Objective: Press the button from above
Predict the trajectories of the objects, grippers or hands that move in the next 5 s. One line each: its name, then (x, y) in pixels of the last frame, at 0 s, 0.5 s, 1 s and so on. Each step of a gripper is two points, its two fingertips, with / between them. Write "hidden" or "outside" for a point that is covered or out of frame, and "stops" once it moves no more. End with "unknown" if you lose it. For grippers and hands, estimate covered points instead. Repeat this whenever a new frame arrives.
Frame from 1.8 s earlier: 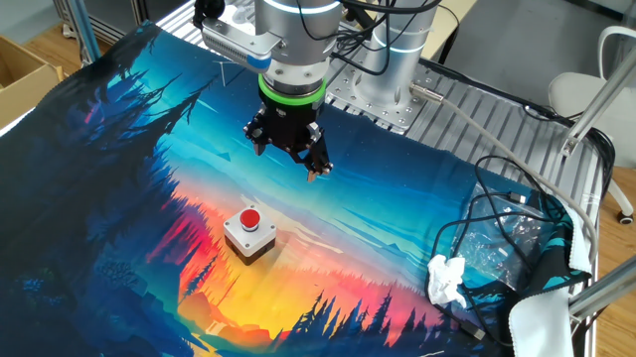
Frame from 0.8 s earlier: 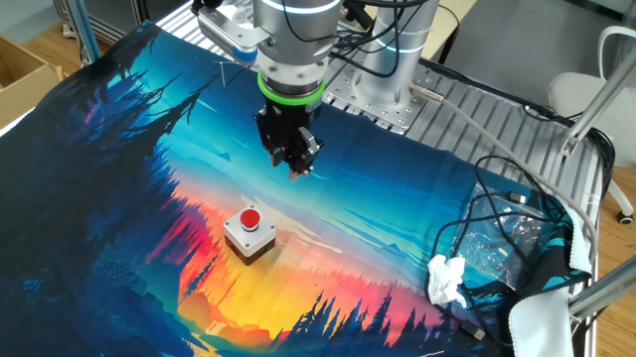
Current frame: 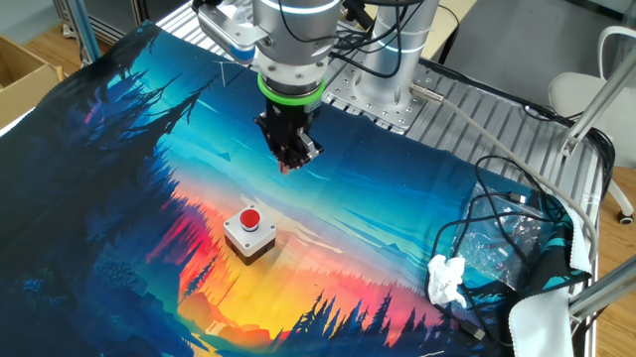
gripper: (286, 169)/(286, 169) (290, 167)/(290, 167) (287, 169)/(287, 169) (279, 172)/(279, 172) (269, 179)/(269, 179) (261, 183)/(261, 183) (255, 188)/(255, 188) (252, 190)/(252, 190) (252, 196)/(252, 196) (251, 201)/(251, 201) (250, 207)/(250, 207)

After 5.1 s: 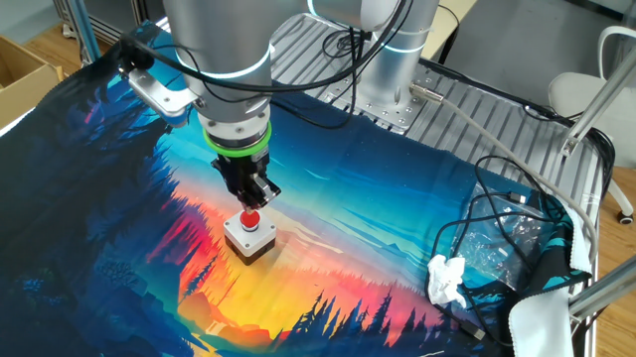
gripper: (249, 209)/(249, 209) (249, 213)/(249, 213) (248, 216)/(248, 216) (249, 218)/(249, 218) (249, 220)/(249, 220) (248, 221)/(248, 221) (249, 221)/(249, 221) (247, 220)/(247, 220) (249, 209)/(249, 209) (250, 200)/(250, 200) (252, 196)/(252, 196)

